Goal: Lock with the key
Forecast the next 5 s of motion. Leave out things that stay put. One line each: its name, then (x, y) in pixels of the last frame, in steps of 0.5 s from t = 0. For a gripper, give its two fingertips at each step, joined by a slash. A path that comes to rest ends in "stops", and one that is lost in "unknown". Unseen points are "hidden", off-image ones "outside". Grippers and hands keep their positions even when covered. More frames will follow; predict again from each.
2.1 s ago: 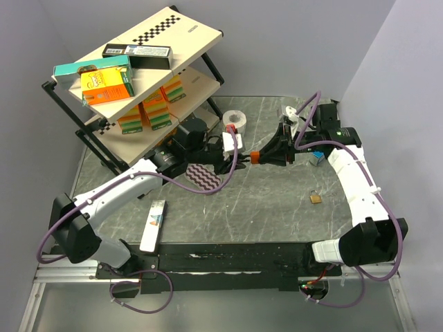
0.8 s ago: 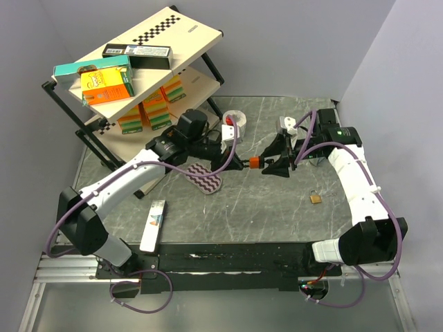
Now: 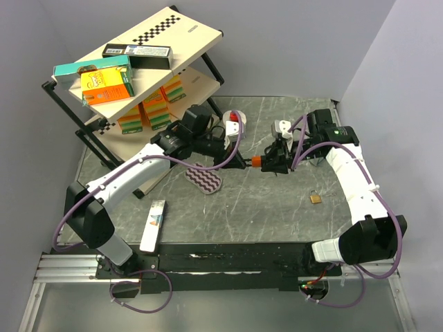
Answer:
orange padlock: (255, 162) (254, 162) (253, 163) (251, 164) (249, 164) (247, 163) (241, 162) (236, 164) (234, 167) stops
black-headed keys: (273, 167) hidden hidden hidden (263, 168) (268, 165) (281, 170) (291, 189) (294, 200) stops
robot's left gripper: (246, 166)/(246, 166) (248, 167)/(248, 167) (248, 166)/(248, 166) (245, 166)/(245, 167) (241, 168)/(241, 168) (240, 167)/(240, 167) (229, 164)/(229, 164) (228, 169)/(228, 170) (227, 171)/(227, 171) stops
robot's right gripper: (260, 170)/(260, 163) (259, 170)/(258, 163) (256, 169)/(256, 163) (258, 172)/(256, 160) (260, 167)/(259, 157) (262, 163)/(262, 163) (286, 160)/(286, 160) (288, 189)/(288, 188) (291, 199)/(291, 199) (292, 196)/(292, 195) (292, 194)/(295, 185)

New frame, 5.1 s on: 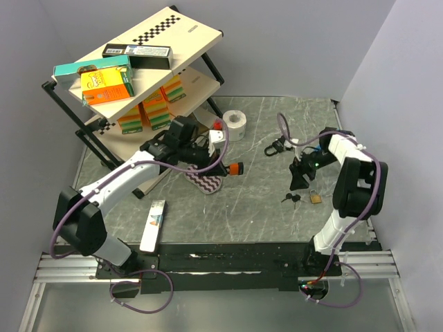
orange padlock: (234, 169) (237, 166) (241, 165) (245, 164) (248, 163) (248, 161) (256, 165) hidden hidden hidden hidden
robot's left gripper: (226, 173)/(227, 173) (234, 168)/(234, 168) (234, 170)/(234, 170) (241, 168)/(241, 168) (243, 168)/(243, 168) (242, 166)/(246, 169) (220, 149)/(233, 154) (216, 136)/(229, 142) (217, 138)/(230, 143) (216, 142)/(229, 147) (215, 141)/(228, 147)
robot's right gripper: (291, 189)/(294, 177) (270, 169)/(275, 144) (261, 180)/(264, 154) (253, 181)/(254, 156) (248, 172)/(249, 155) (247, 169)/(247, 155) (255, 175)/(261, 164) (265, 190)/(276, 187) (266, 199)/(278, 198) (265, 202)/(277, 202) (262, 201)/(279, 200)

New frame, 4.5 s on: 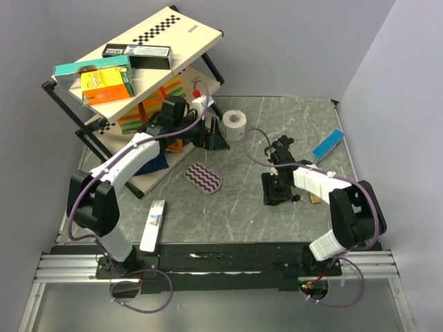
robot's left gripper: (216, 142)/(229, 147) (215, 141)/(228, 147) (200, 113)/(215, 123) (195, 110)/(211, 119) (192, 116)/(208, 126) (189, 116)/(206, 126) (187, 118)/(204, 127) (189, 121)/(205, 131) (193, 126)/(206, 136) (194, 128)/(207, 138) (193, 133)/(206, 144)
robot's right gripper: (265, 202)/(278, 202) (262, 200)/(279, 200) (270, 143)/(293, 140) (277, 130)/(297, 134) (276, 132)/(295, 138) (272, 141)/(290, 146) (264, 153)/(281, 159) (268, 140)/(285, 138) (276, 141)/(280, 124) (277, 151)/(277, 135) (276, 156)/(276, 141)

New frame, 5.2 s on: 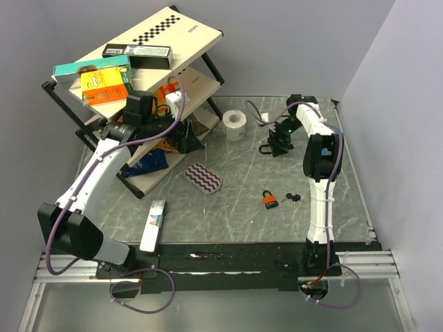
black padlock with keys: (273, 149) (276, 160) (277, 160) (276, 160) (273, 157) (273, 157) (273, 158) (269, 154) (267, 147) (265, 142) (255, 147)
robot's left gripper: (192, 134)/(204, 146) (195, 133)/(206, 145) (196, 133)/(207, 145) (196, 132)/(207, 144) (196, 132)/(207, 144) (195, 133)/(207, 145) (194, 131)/(206, 144) (190, 127)/(204, 139) (207, 135)/(219, 144) (226, 136)/(237, 141) (235, 148)/(242, 152)
robot's right gripper: (273, 157)/(272, 143) (270, 169)/(269, 156) (281, 164)/(275, 146) (282, 162)/(274, 145) (278, 163)/(270, 147) (282, 164)/(274, 150) (281, 165)/(276, 154) (275, 164)/(273, 152) (273, 156)/(273, 144) (272, 152)/(272, 137) (262, 156)/(260, 140)

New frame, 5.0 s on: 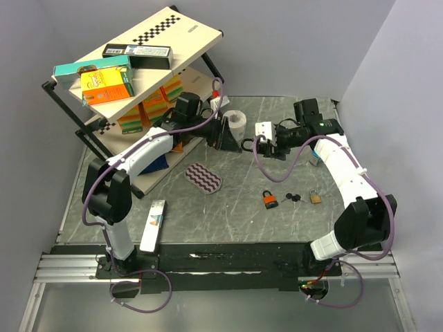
black padlock with keys: (255, 147) (250, 151) (247, 153) (245, 153) (245, 148) (248, 153) (249, 157) (250, 157) (250, 157) (248, 157) (244, 157)
robot's left gripper: (235, 146)/(242, 151) (239, 150)/(242, 153) (241, 153)/(242, 153) (236, 156)/(237, 156) (234, 149)/(234, 150) (237, 154)/(237, 155) (237, 157)/(237, 158) (238, 157)/(238, 157) (239, 156)/(239, 157) (237, 154)/(237, 159) (230, 154)/(230, 162)
robot's right gripper: (263, 156)/(262, 139) (257, 160)/(254, 143) (256, 160)/(254, 143) (263, 157)/(262, 131) (265, 161)/(264, 137) (256, 176)/(255, 151) (247, 164)/(250, 145) (245, 164)/(246, 148) (244, 161)/(245, 152) (243, 165)/(244, 156) (243, 165)/(243, 156)

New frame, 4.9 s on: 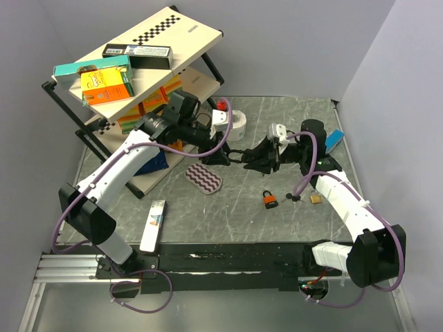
black padlock with keys: (244, 157) (244, 156) (242, 154) (241, 153) (241, 151) (242, 150) (240, 153) (240, 157) (244, 146) (250, 130) (252, 131)
robot's left gripper: (230, 152)/(230, 163) (231, 157)/(231, 158) (232, 156)/(232, 157) (232, 156)/(232, 157) (233, 156)/(233, 156) (234, 155)/(234, 156) (233, 159)/(233, 160) (232, 163)/(232, 164) (235, 144)/(239, 159) (240, 128)/(248, 135) (244, 126)/(251, 128)
robot's right gripper: (243, 165)/(243, 156) (244, 167)/(243, 158) (242, 164)/(241, 156) (239, 163)/(238, 155) (238, 162)/(237, 155) (238, 161)/(237, 154) (236, 165)/(234, 158) (236, 170)/(234, 162) (242, 159)/(242, 151) (244, 139)/(247, 132) (238, 134)/(243, 127)

